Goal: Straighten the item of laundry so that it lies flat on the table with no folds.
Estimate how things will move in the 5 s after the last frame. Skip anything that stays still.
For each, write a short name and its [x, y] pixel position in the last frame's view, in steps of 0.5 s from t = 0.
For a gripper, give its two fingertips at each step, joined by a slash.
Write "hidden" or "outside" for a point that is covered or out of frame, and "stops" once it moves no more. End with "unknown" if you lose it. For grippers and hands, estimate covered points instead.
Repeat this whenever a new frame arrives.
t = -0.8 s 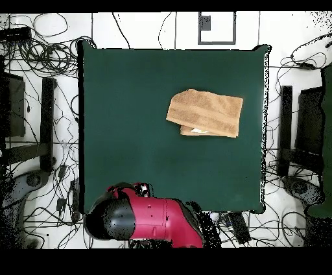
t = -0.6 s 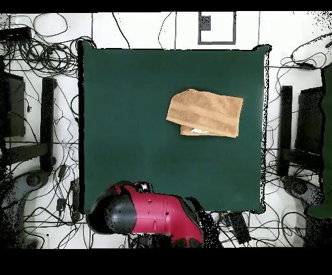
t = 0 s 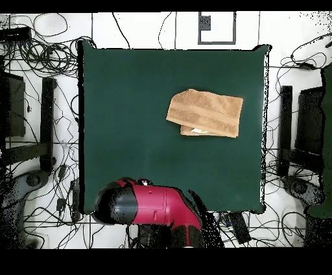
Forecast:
gripper: [131, 183]/[143, 182] [132, 181]/[144, 180] [135, 175]/[146, 174] [138, 174]/[149, 173] [142, 183]/[153, 183] [142, 187]/[154, 186] [143, 181]/[155, 181] [145, 169]/[156, 169] [142, 164]/[153, 164] [140, 154]/[151, 153] [141, 142]/[152, 142]

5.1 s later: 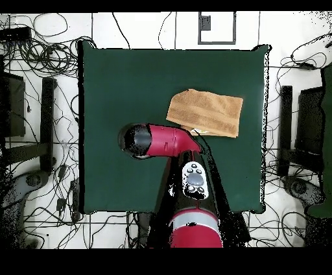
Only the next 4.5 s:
gripper: [142, 139]/[153, 139] [142, 132]/[152, 133] [142, 123]/[153, 124] [155, 116]/[165, 118] [157, 116]/[167, 117] [155, 116]/[164, 117] [153, 115]/[163, 117] [152, 114]/[162, 116] [155, 117]/[165, 118] [152, 123]/[162, 123]

